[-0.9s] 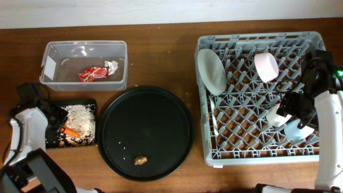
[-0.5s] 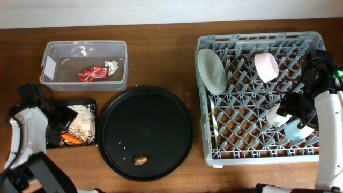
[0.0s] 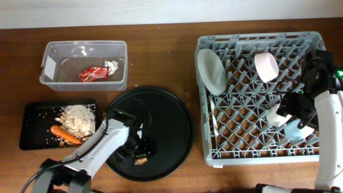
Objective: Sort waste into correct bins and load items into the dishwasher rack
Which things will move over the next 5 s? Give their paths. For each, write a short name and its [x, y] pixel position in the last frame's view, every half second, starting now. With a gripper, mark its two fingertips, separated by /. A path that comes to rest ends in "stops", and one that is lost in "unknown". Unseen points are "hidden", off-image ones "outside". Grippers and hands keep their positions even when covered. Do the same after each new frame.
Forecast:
brown food scrap: [140, 160] hidden hidden hidden hidden hidden [69, 127] stops
robot's left gripper: [129, 161]/[153, 156] [138, 164]/[145, 163] [124, 139]/[128, 138] [53, 132]/[58, 124] [79, 124]/[93, 111] [90, 120]/[118, 115] [75, 137]/[109, 138] [77, 140]/[110, 140] stops
robot's right gripper: [287, 116]/[317, 129] [286, 116]/[317, 129] [286, 116]/[316, 129] [286, 116]/[316, 129] [273, 108]/[303, 121] [243, 103]/[271, 106] [255, 127]/[286, 129] [255, 127]/[286, 129] [255, 124]/[287, 124] [237, 118]/[265, 115] [238, 118]/[265, 115]

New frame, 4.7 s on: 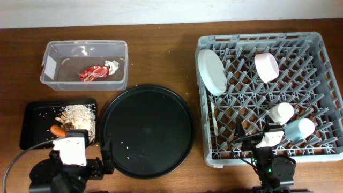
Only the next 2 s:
robot's left gripper: [77, 140]/[110, 141] [77, 140]/[110, 141] [87, 131]/[118, 134] [91, 122]/[120, 123] [91, 122]/[120, 123]

